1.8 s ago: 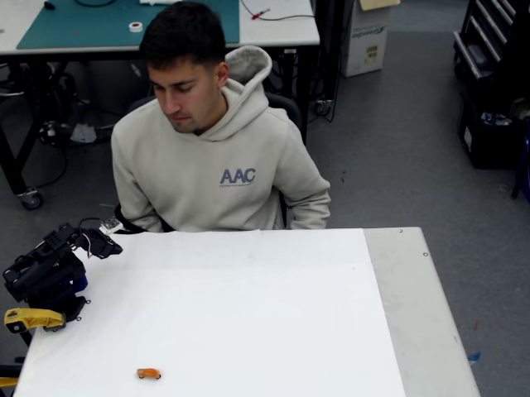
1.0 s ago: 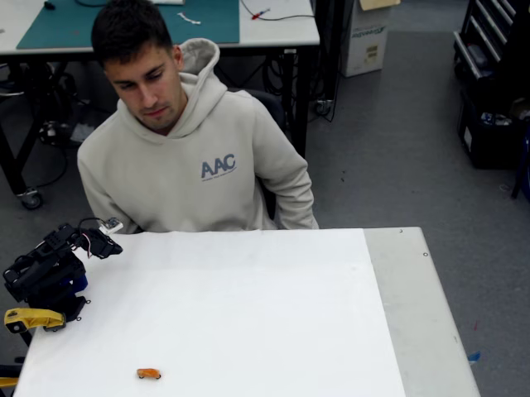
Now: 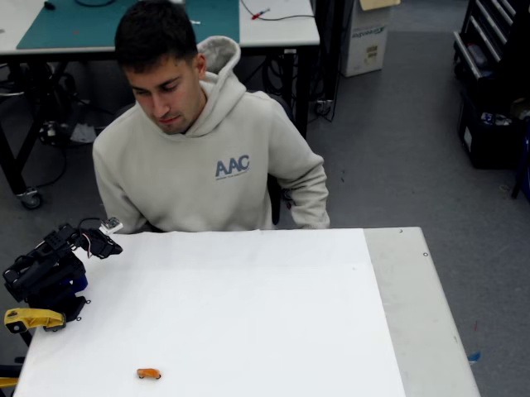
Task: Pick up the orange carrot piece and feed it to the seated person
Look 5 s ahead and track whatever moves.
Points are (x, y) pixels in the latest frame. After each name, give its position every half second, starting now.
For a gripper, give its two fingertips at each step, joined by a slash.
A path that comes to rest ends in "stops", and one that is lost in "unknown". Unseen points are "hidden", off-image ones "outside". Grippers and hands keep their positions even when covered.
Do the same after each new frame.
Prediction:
gripper: (122, 251)/(123, 251) (122, 251)/(123, 251) (122, 251)/(123, 251) (123, 250)/(123, 250) (124, 249)/(124, 249) (135, 242)/(135, 242) (159, 261)/(159, 261) (168, 292)/(168, 292) (164, 324)/(164, 324) (154, 353)/(154, 353) (146, 362)/(146, 362)

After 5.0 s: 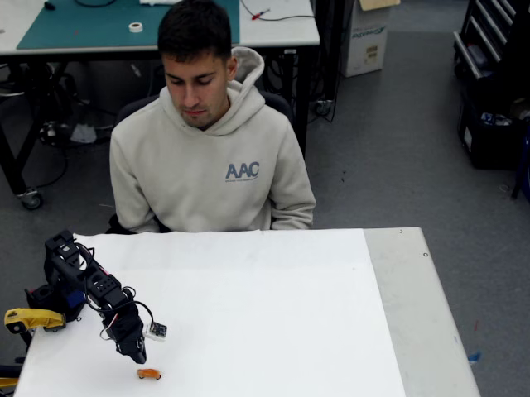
orange carrot piece: (148, 373) (148, 373) (148, 373) (148, 373) (151, 368) (158, 360) (184, 316) (200, 251) (204, 188) (204, 146) (197, 132)
gripper: (146, 362)/(146, 362) (148, 361)/(146, 367) (148, 362)/(143, 377) (146, 366)/(142, 381) (146, 366)/(145, 369) (146, 365)/(145, 369) (182, 323)/(182, 326) (209, 239)/(210, 240) (215, 186)/(217, 186) (209, 152)/(210, 150) (202, 134)/(202, 132)

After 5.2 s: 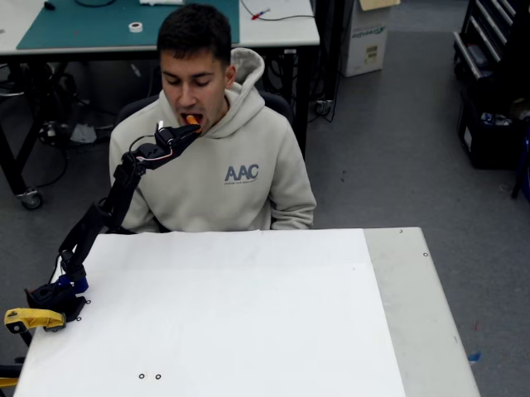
gripper: (202, 129)/(202, 126) (199, 125)/(198, 123) (198, 125)/(198, 122) (207, 132)/(206, 121) (220, 147)/(219, 136) (221, 151)/(221, 151) (227, 163)/(227, 163) (210, 179)/(210, 179) (174, 212)/(174, 212) (138, 221)/(138, 221) (131, 240)/(131, 240)

